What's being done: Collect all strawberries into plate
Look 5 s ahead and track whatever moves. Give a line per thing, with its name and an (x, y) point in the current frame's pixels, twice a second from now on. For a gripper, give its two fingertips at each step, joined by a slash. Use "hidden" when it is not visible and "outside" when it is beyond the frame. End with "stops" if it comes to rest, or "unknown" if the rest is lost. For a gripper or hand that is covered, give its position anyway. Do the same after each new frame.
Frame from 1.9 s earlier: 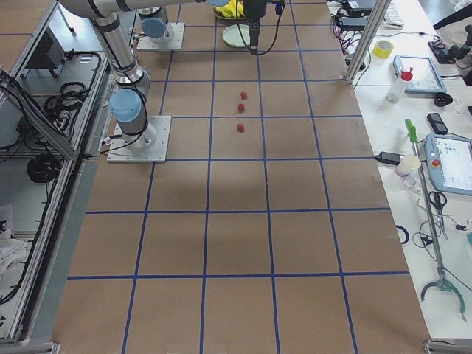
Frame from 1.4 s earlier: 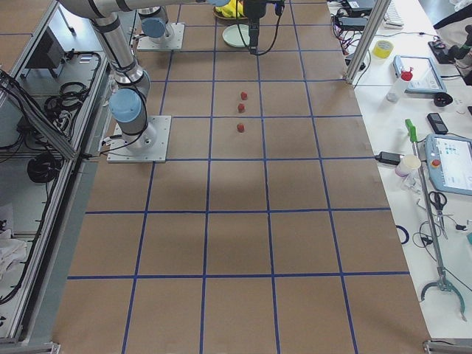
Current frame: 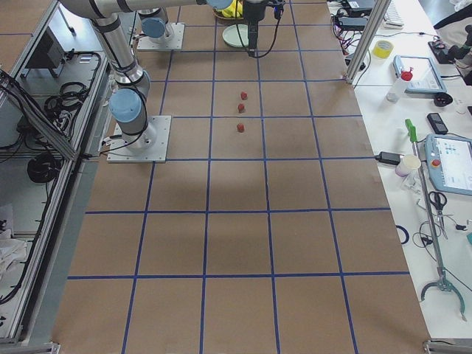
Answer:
red strawberry: (244, 96) (244, 96) (244, 96) (244, 96) (244, 96) (244, 96) (244, 94) (244, 85) (244, 75) (242, 66) (239, 60)
robot's right gripper: (252, 42)/(252, 56) (255, 49)/(255, 63) (260, 54)/(260, 67) (254, 70)/(254, 83) (247, 84)/(246, 96) (242, 90)/(241, 100) (242, 92)/(241, 101) (243, 94)/(243, 99) (245, 81)/(244, 86) (242, 61)/(240, 66) (238, 56)/(237, 61)

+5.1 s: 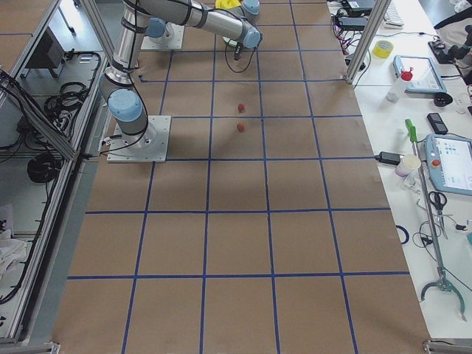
red strawberry: (241, 108) (241, 108) (241, 108) (241, 108) (241, 108) (241, 108) (242, 100) (243, 83) (242, 75) (240, 71) (238, 72)
robot's right gripper: (238, 56)/(236, 61) (239, 53)/(235, 62) (247, 58)/(246, 70) (249, 81)/(251, 94) (246, 99)/(250, 112) (239, 106)/(242, 115) (238, 106)/(239, 111) (241, 80)/(241, 85) (240, 69)/(239, 74) (241, 63)/(240, 73) (252, 62)/(250, 76)

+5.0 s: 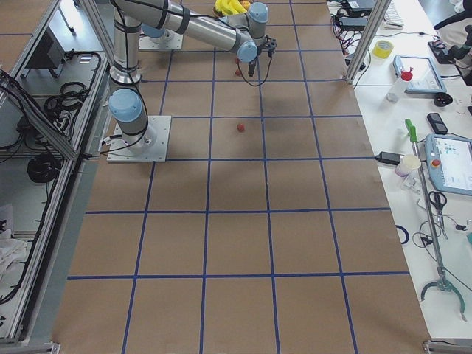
red strawberry: (240, 128) (240, 128) (240, 128) (240, 128) (240, 128) (243, 123) (250, 108) (248, 88) (246, 69) (244, 64) (244, 64)
robot's right gripper: (252, 63)/(250, 76) (262, 84)/(261, 97) (254, 111)/(254, 125) (241, 118)/(240, 132) (240, 121)/(240, 132) (243, 125)/(243, 130) (252, 101)/(252, 106) (253, 67)/(253, 72) (247, 61)/(248, 66) (244, 60)/(244, 66) (244, 52)/(244, 66)

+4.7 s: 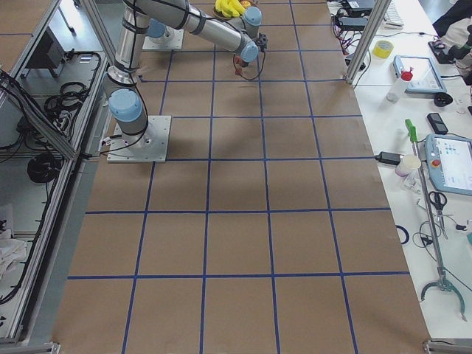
robot's left gripper: outside outside/(249, 2) (257, 13)/(259, 21) (258, 35)/(258, 43) (252, 48)/(251, 55) (249, 55)/(247, 62) (245, 58)/(242, 65) (242, 63)/(241, 66) (246, 60)/(245, 63) (255, 37)/(254, 40) (248, 23)/(248, 25)
robot's right gripper: (243, 58)/(244, 67) (246, 50)/(247, 64) (252, 51)/(252, 65) (248, 46)/(248, 59) (253, 33)/(253, 46) (253, 29)/(253, 43) (254, 28)/(254, 42) (254, 28)/(255, 43) (255, 29)/(256, 44) stops

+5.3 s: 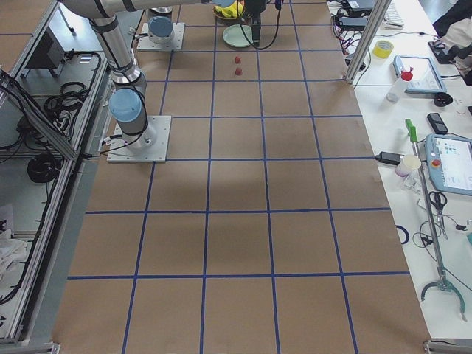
robot's left gripper: (240, 23)/(240, 25) (237, 26)/(237, 28) (239, 24)/(240, 29) (249, 22)/(251, 30) (247, 36)/(251, 44) (241, 49)/(243, 57) (236, 53)/(238, 61) (233, 56)/(235, 63) (234, 61)/(235, 62) (241, 57)/(241, 57) (241, 54)/(243, 59)

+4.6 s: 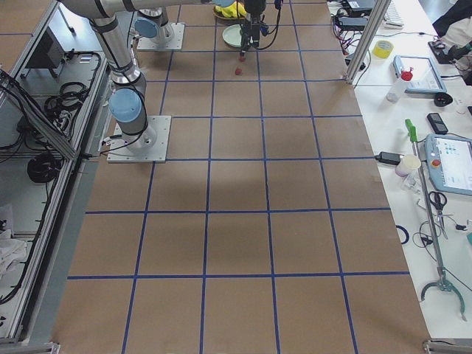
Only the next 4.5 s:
red strawberry: (242, 59) (242, 60) (243, 60) (243, 60) (243, 59) (243, 50) (243, 34) (243, 36) (241, 38) (240, 39)
robot's left gripper: (241, 56)/(241, 57) (241, 54)/(243, 59) (240, 54)/(242, 62) (238, 58)/(241, 65) (239, 61)/(240, 64) (246, 53)/(247, 55) (247, 32)/(248, 35) (240, 31)/(241, 33) (241, 27)/(243, 33) (245, 35)/(250, 42)

